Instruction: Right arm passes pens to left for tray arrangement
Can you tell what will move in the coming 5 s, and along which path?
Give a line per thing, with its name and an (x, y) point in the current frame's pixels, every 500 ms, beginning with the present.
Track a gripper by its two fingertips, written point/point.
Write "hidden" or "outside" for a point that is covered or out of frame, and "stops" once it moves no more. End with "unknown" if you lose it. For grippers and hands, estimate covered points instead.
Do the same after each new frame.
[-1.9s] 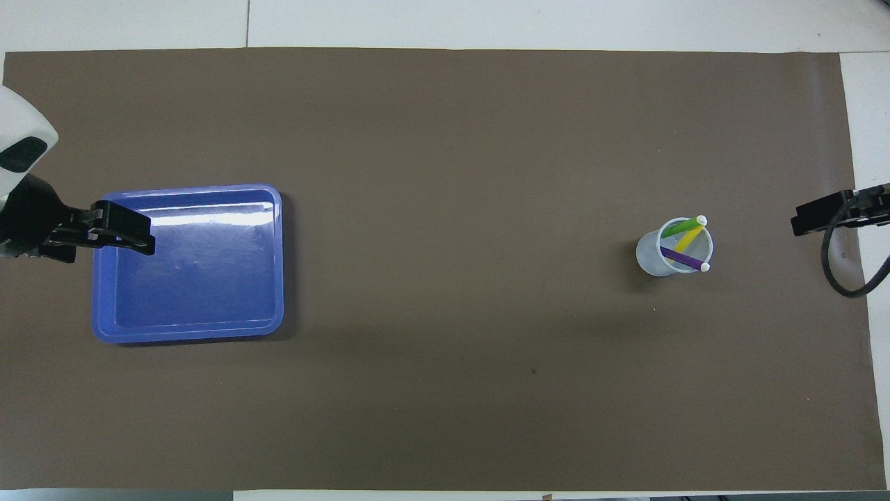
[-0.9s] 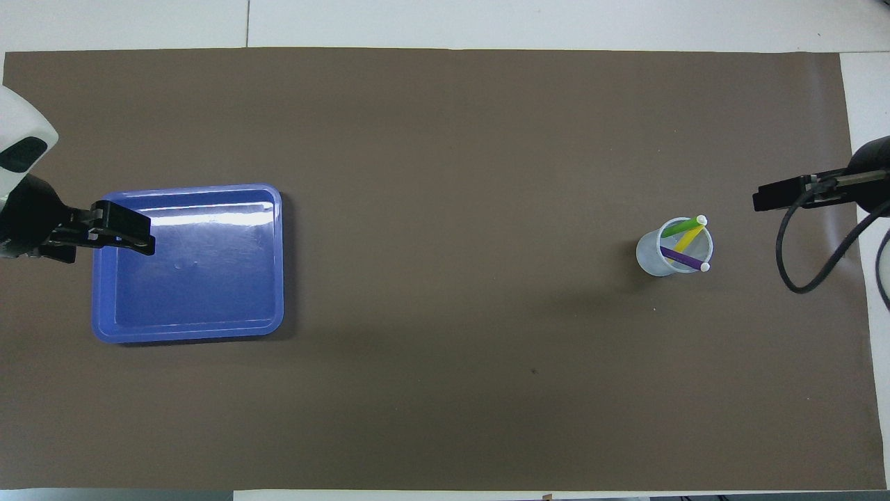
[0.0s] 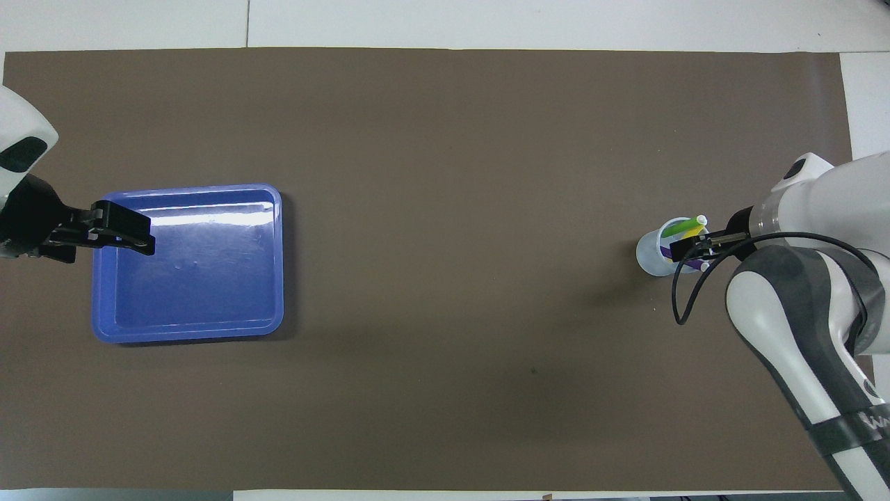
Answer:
purple pen: (679, 257) (679, 257) (679, 257) (679, 257) (679, 257) (679, 257) (680, 251) (682, 258) (718, 235) (654, 228) (583, 237)
robot's left gripper: (146, 245)/(71, 253) (146, 245)/(71, 253) (146, 245)/(71, 253) (146, 245)/(71, 253) (146, 245)/(71, 253) (146, 245)/(71, 254) (146, 247)/(71, 255) (144, 250)/(69, 259) (141, 250)/(67, 263) (185, 238)/(121, 273) (246, 192)/(208, 259)
robot's right gripper: (725, 247)/(675, 254) (723, 256)/(684, 263) (715, 260)/(685, 265) (712, 263)/(688, 267) (715, 264)/(692, 267) (712, 266)/(692, 269) (703, 267)/(694, 268) (704, 272)/(695, 274) (757, 253)/(747, 257) (725, 243)/(715, 248) (605, 263)/(595, 264)

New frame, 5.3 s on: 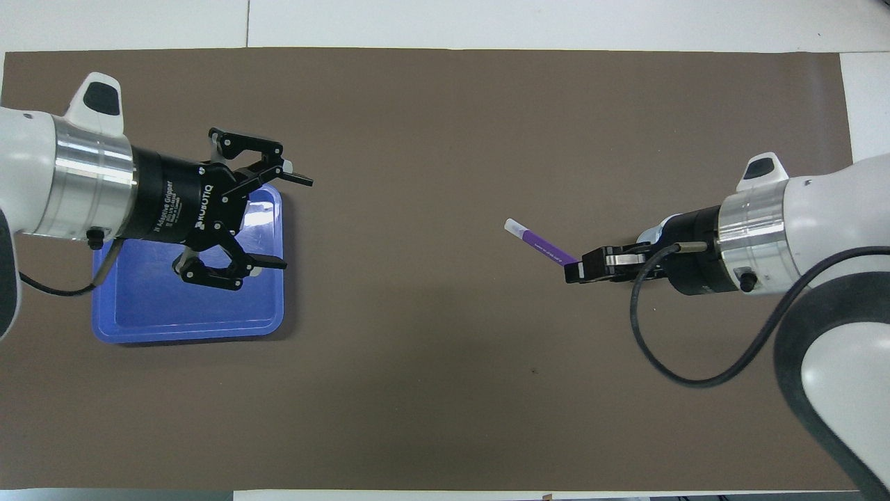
purple pen: (544, 246) (500, 259) (485, 244) (466, 239) (450, 248) (445, 253) (445, 252) (449, 252) (453, 249) (445, 241) (397, 226)
robot's left gripper: (304, 181)/(280, 257) (375, 196)/(362, 272) (421, 208)/(412, 282) (435, 193)/(432, 264) (448, 196)/(445, 261) (447, 210)/(441, 265) (446, 215)/(442, 259) (447, 225)/(445, 251) (448, 232)/(445, 249) (442, 228)/(441, 242) (402, 210)/(401, 223)
robot's right gripper: (577, 275)/(568, 275) (528, 293)/(518, 292) (516, 277)/(506, 276) (490, 275)/(480, 273) (475, 286)/(465, 286) (475, 287)/(465, 286) (475, 287)/(465, 286) (476, 285)/(466, 285) (478, 281)/(469, 280) (497, 286)/(457, 283) (585, 254)/(532, 250)

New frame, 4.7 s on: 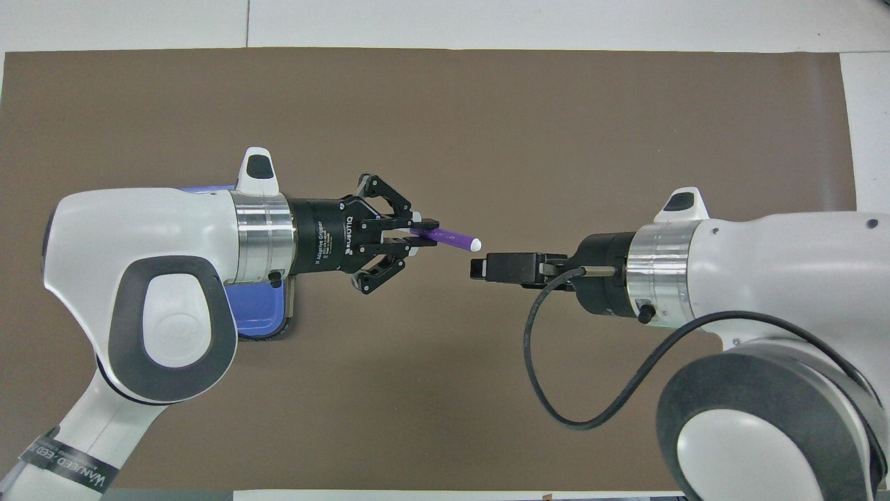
purple pen: (439, 235) (358, 220) (272, 253) (222, 286) (231, 278) (236, 276) (244, 273) stops
green pen: hidden hidden (673, 237) hidden hidden hidden hidden hidden hidden (733, 230) (611, 241)
robot's left gripper: (433, 221)/(431, 235) (352, 204)/(349, 217) (262, 234)/(257, 243) (220, 268)/(212, 273) (233, 267)/(224, 269) (239, 267)/(230, 268) (246, 264)/(219, 269) (253, 259)/(205, 268) (240, 242)/(190, 255) (247, 210)/(203, 249) (262, 182)/(240, 252)
robot's right gripper: (526, 276)/(475, 271) (637, 233)/(580, 242) (688, 166)/(641, 190) (671, 196)/(640, 217) (683, 211)/(655, 229) (678, 216)/(654, 231) (676, 218)/(654, 232) (673, 221)/(662, 228) (693, 214)/(684, 219) (775, 188)/(762, 196) (600, 213)/(587, 215)

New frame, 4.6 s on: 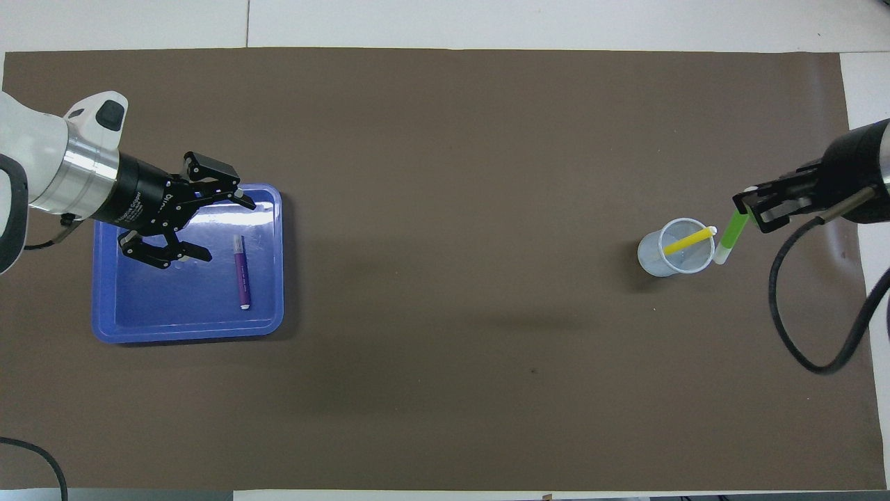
green pen: (733, 230) (580, 244) (428, 259) (378, 269) (375, 269) (375, 269) (375, 271) (375, 273) (375, 272) (369, 262) (306, 236)
robot's left gripper: (248, 204)/(207, 251) (270, 178)/(254, 250) (318, 173)/(324, 242) (373, 204)/(380, 276) (373, 234)/(379, 307) (377, 254)/(384, 318) (380, 263)/(385, 300) (379, 268)/(382, 282) (379, 267)/(381, 281) (369, 258)/(372, 271) (312, 227)/(313, 240)
robot's right gripper: (755, 195)/(742, 202) (556, 228)/(543, 228) (456, 242)/(445, 235) (409, 262)/(400, 255) (411, 261)/(402, 254) (411, 262)/(402, 254) (412, 263)/(402, 256) (412, 267)/(402, 260) (413, 267)/(402, 259) (475, 282)/(423, 248) (607, 242)/(549, 237)

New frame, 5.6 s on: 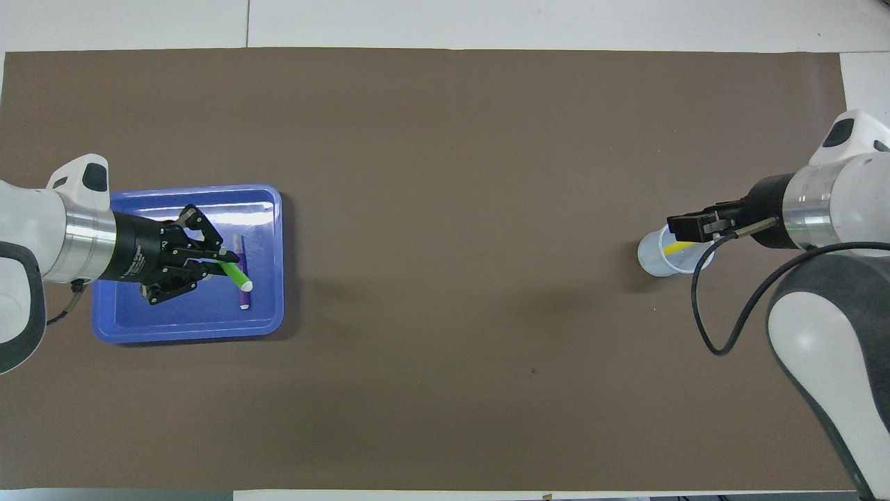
green pen: (229, 267) (179, 287) (182, 285) (190, 284) (199, 285) stops
translucent plastic cup: (676, 248) (676, 248) (676, 248) (676, 248) (676, 248) (676, 248) (676, 248) (676, 248) (676, 248) (677, 249) (690, 259)
robot's left gripper: (227, 258)/(221, 268) (178, 288)/(169, 291) (189, 284)/(180, 285) (199, 283)/(189, 284) (205, 282)/(185, 285) (213, 279)/(166, 285) (201, 268)/(150, 276) (205, 239)/(151, 265) (253, 236)/(208, 293) (259, 230)/(222, 295) (259, 224)/(225, 291)
robot's right gripper: (721, 209)/(676, 223) (731, 209)/(696, 215) (725, 224)/(692, 227) (728, 222)/(699, 228) (721, 231)/(696, 236) (718, 231)/(694, 235) (713, 230)/(692, 233) (715, 227)/(693, 230) (714, 226)/(694, 230) (711, 227)/(697, 230) (706, 230)/(696, 232)

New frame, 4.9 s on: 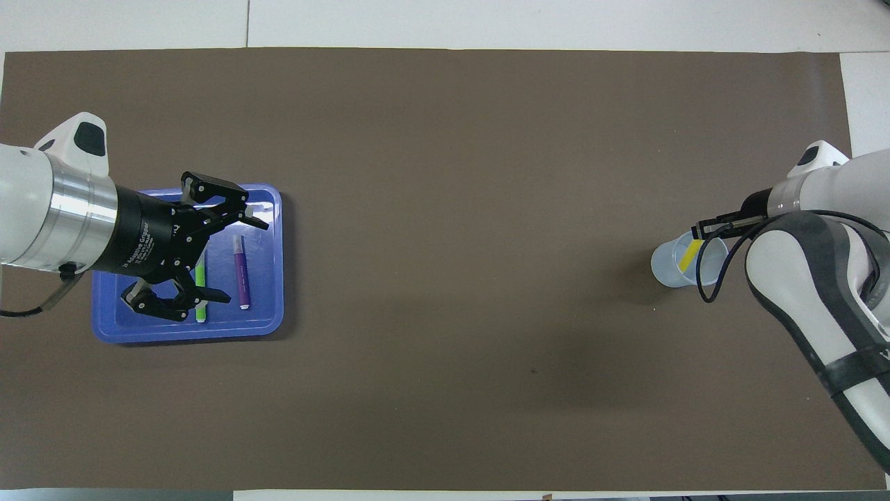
yellow pen: (691, 253) (694, 229) (577, 222) (426, 239) (377, 243) (349, 250) stops
robot's left gripper: (259, 224)/(225, 292) (257, 218)/(228, 287) (252, 195)/(235, 270) (259, 186)/(259, 262) (280, 192)/(293, 257) (319, 191)/(338, 253) (350, 210)/(365, 271) (354, 224)/(364, 266) (357, 235)/(363, 258) stops
robot's right gripper: (705, 230)/(696, 232) (715, 197)/(705, 200) (594, 188)/(582, 190) (453, 214)/(441, 210) (408, 223)/(397, 216) (381, 239)/(370, 231) stops

